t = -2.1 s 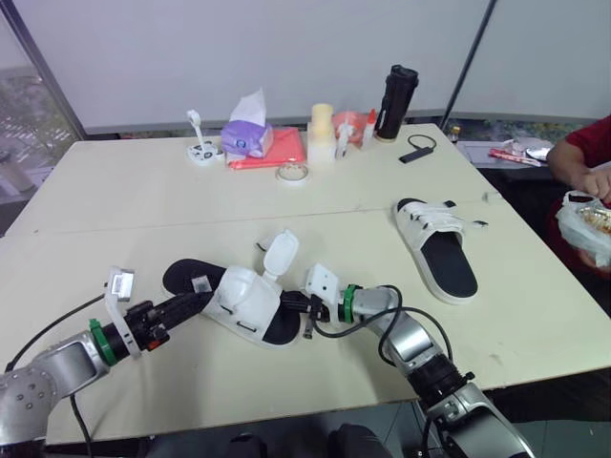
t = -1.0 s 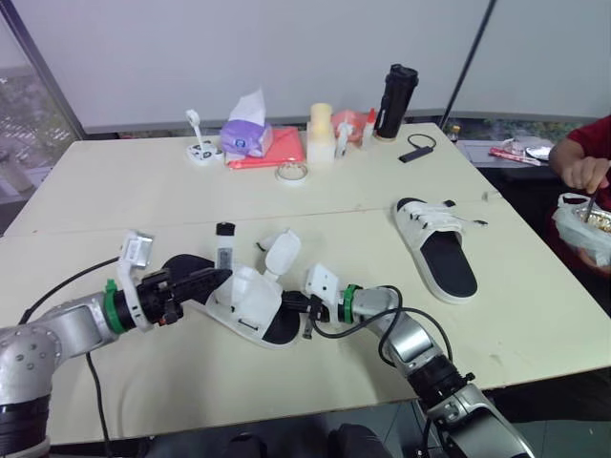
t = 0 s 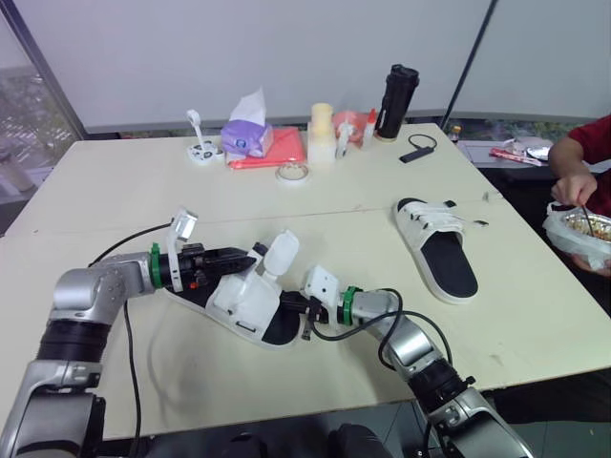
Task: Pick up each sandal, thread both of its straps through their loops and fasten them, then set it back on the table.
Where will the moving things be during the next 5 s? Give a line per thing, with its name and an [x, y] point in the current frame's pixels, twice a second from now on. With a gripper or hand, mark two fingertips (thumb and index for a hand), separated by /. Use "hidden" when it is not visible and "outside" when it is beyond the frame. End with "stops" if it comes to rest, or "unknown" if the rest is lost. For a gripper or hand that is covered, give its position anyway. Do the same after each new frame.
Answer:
white and black sandal: [235, 299] [235, 299] [235, 299] [236, 299] [236, 300] [239, 299] [242, 304] [245, 312] [248, 321] stops
foil food bowl in plastic bag: [583, 235] [583, 235] [589, 227] [600, 209] hidden hidden hidden hidden [600, 221] [596, 230] [593, 234]
left gripper: [257, 260]/[248, 253] [264, 253]/[259, 248] [257, 237]/[252, 230] [259, 245]/[254, 240] [264, 256]/[259, 251] [240, 263]/[235, 256] [224, 256]/[218, 249] [227, 241]/[221, 235] [231, 227]/[224, 221] [270, 234]/[264, 229] [293, 221]/[286, 216]
right gripper: [272, 299]/[274, 295] [272, 299]/[274, 295] [272, 299]/[274, 295] [273, 299]/[275, 296] [273, 300]/[275, 296] [277, 300]/[279, 296] [284, 303]/[286, 299] [292, 308]/[293, 304] [299, 314]/[300, 309] stops
human hand on the left: [587, 195]/[579, 203] [576, 199]/[565, 206] [576, 188]/[564, 195] [594, 165]/[584, 172] outside outside outside outside [609, 169]/[605, 179] [609, 179]/[601, 189] [600, 191]/[591, 199]

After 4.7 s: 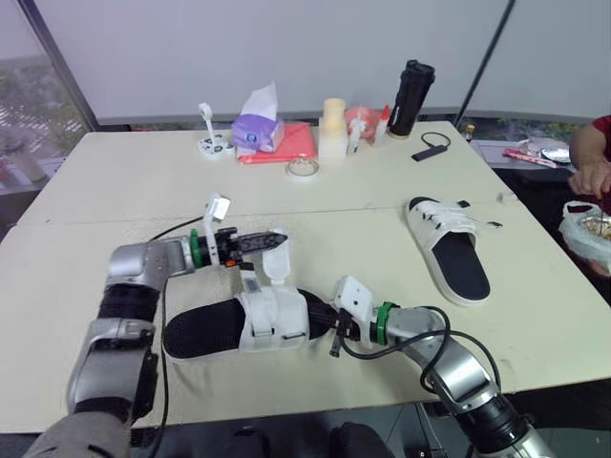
white and black sandal: [248, 323] [248, 323] [248, 323] [249, 323] [253, 320] [252, 320] [251, 320] [249, 319] [247, 320] [247, 335] [258, 307]
foil food bowl in plastic bag: [594, 234] [592, 235] [592, 233] [593, 232] [598, 212] [601, 201] [602, 193] [602, 188] [598, 192] [600, 192] [604, 193]
left gripper: [288, 239]/[284, 235] [296, 210]/[287, 204] [299, 198]/[295, 193] [297, 274]/[293, 269] [294, 319]/[297, 281] [280, 329]/[282, 292] [263, 333]/[262, 309] [250, 331]/[247, 319] [260, 324]/[255, 318] [270, 360]/[264, 348] [272, 320]/[266, 312]
right gripper: [299, 313]/[300, 308] [299, 313]/[300, 308] [298, 313]/[299, 308] [301, 308]/[303, 303] [305, 302]/[307, 298] [310, 307]/[312, 302] [315, 314]/[317, 309] [316, 321]/[318, 316] [301, 325]/[302, 321] [299, 322]/[300, 318] [299, 317]/[300, 312]
human hand on the left: [608, 184]/[600, 194] [595, 196]/[585, 202] [589, 187]/[580, 194] [593, 178]/[583, 187] [601, 162]/[592, 171] [602, 154]/[593, 163] [600, 148]/[591, 157] [597, 144]/[588, 153] [591, 146]/[582, 156] [595, 146]/[586, 157] [605, 150]/[597, 159]

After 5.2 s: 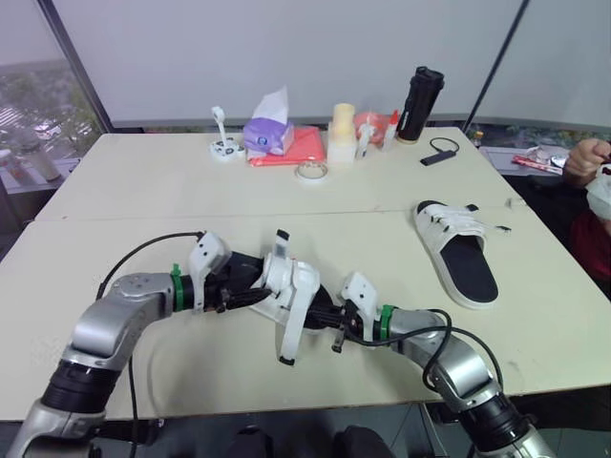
foil food bowl in plastic bag: [606, 193] [602, 191] [602, 192] hidden hidden hidden hidden [603, 197] [600, 202] [595, 208] [592, 210]
left gripper: [273, 292]/[268, 286] [258, 309]/[251, 291] [256, 346]/[251, 318] [291, 352]/[286, 325] [302, 335]/[298, 331] [302, 299]/[298, 295] [303, 277]/[299, 273] [303, 279]/[299, 275] [298, 291]/[295, 287] [292, 308]/[289, 304] [291, 318]/[287, 312]
human hand on the left: [609, 152]/[601, 160] [599, 146]/[590, 156] [599, 144]/[589, 155] outside outside outside outside [609, 160]/[607, 167] [609, 162]/[602, 170] [603, 179]/[593, 185] [598, 182]/[586, 188]

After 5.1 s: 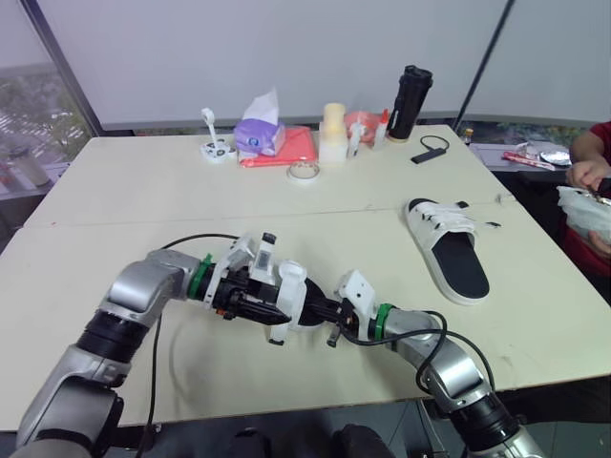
foil food bowl in plastic bag: [592, 211] [598, 197] [599, 188] [591, 185] [585, 182] [584, 180] [584, 178] [581, 181] [575, 188] stops
left gripper: [291, 320]/[286, 313] [284, 337]/[275, 320] [281, 347]/[271, 327] [283, 346]/[277, 335] [287, 340]/[283, 335] [296, 313]/[293, 309] [306, 286]/[302, 282] [305, 254]/[295, 241] [304, 270]/[295, 247] [308, 266]/[306, 262] [317, 263]/[315, 259]
human hand on the left: [597, 182]/[585, 188] [604, 160]/[596, 167] [606, 146]/[599, 155] [599, 147]/[590, 155] [585, 149]/[576, 156] [548, 155]/[539, 160] [511, 160]/[502, 164] [498, 163]/[487, 166] [495, 165]/[486, 168] [499, 167]/[490, 167] [508, 177]/[498, 178]

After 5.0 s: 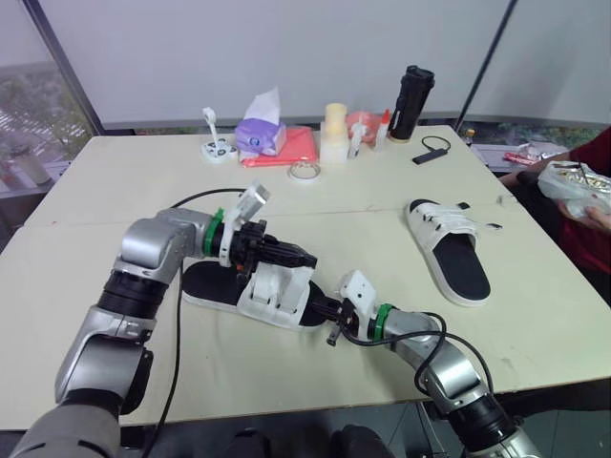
white and black sandal: [257, 295] [257, 295] [257, 295] [257, 296] [257, 299] [258, 298] [264, 291] [278, 261] [284, 235] [262, 229] [264, 235]
foil food bowl in plastic bag: [577, 188] [579, 201] [582, 215] [585, 228] [588, 232] [594, 220] hidden hidden hidden [606, 210] [603, 218]
left gripper: [317, 263]/[315, 259] [314, 260]/[309, 250] [311, 256]/[302, 242] [307, 253]/[296, 234] [260, 254]/[249, 238] [246, 301]/[236, 282] [276, 292]/[269, 287] [307, 257]/[300, 255] [323, 222]/[316, 224] [290, 195]/[282, 198] [298, 191]/[280, 195]
right gripper: [299, 304]/[300, 300] [299, 305]/[300, 300] [299, 305]/[300, 300] [299, 305]/[300, 301] [335, 293]/[338, 289] [346, 289]/[348, 286] [342, 298]/[344, 295] [342, 302]/[344, 298] [341, 304]/[343, 300] [340, 302]/[342, 298] [343, 306]/[345, 302]
human hand on the left: [508, 177]/[498, 178] [534, 182]/[524, 186] [561, 187]/[549, 193] [587, 193]/[575, 200] [586, 194]/[576, 202] [596, 178]/[587, 188] outside outside outside outside outside

